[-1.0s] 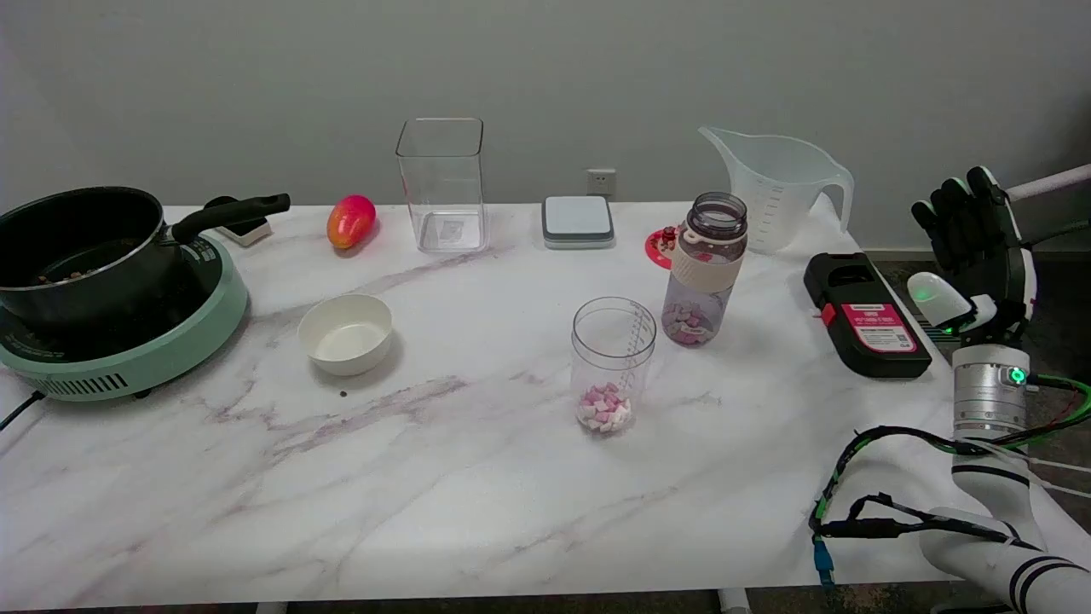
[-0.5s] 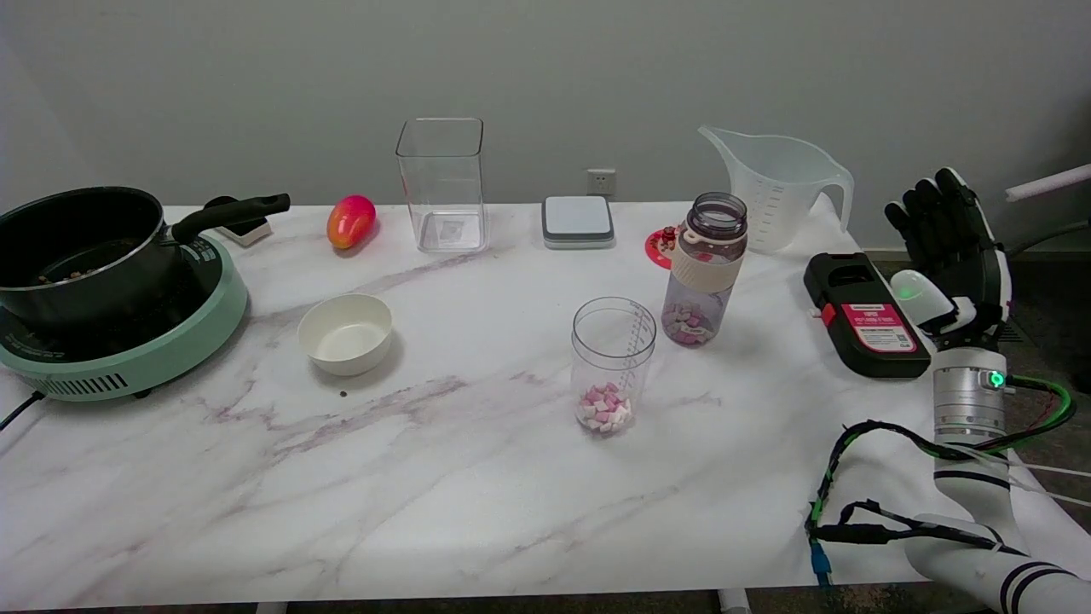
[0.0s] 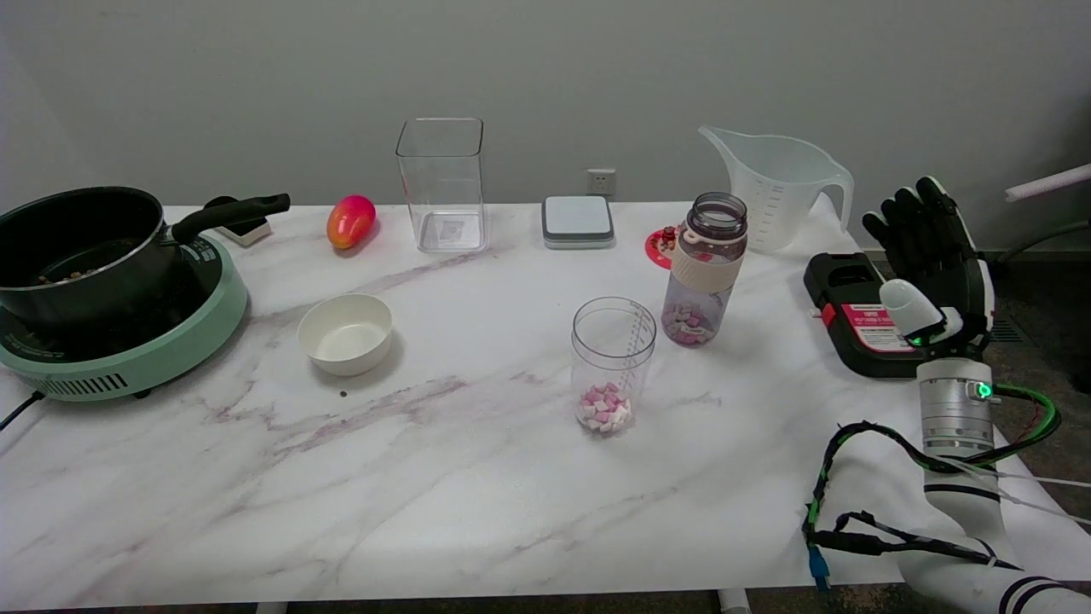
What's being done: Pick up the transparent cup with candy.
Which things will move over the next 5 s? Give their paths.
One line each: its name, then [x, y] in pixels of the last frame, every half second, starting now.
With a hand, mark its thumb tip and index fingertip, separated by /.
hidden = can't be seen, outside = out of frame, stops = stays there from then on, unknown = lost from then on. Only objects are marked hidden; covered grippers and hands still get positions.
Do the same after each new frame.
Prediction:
five-fingered robot hand: [885, 287]/[924, 179] [827, 321]/[873, 202] [821, 328]/[873, 218] [814, 317]/[872, 226] [768, 346]/[852, 222] [731, 365]/[788, 242] [694, 383]/[724, 262] [670, 392]/[694, 267] [652, 387]/[671, 267] [639, 388]/[651, 266] [627, 398]/[634, 265]

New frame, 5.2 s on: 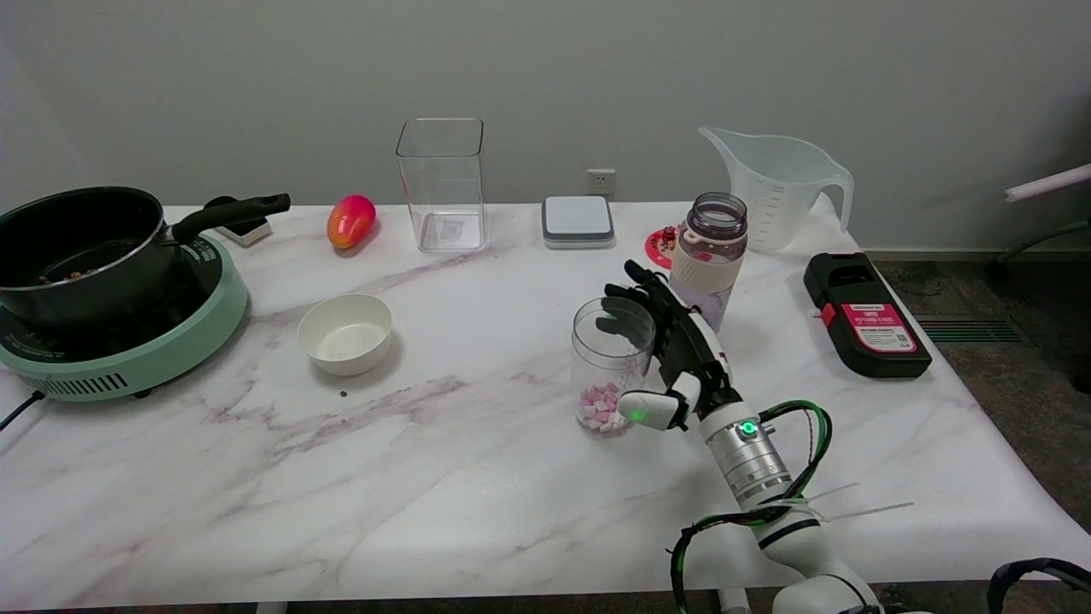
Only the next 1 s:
five-fingered robot hand: [622, 403]/[627, 264] [593, 387]/[612, 280] [569, 375]/[600, 292]

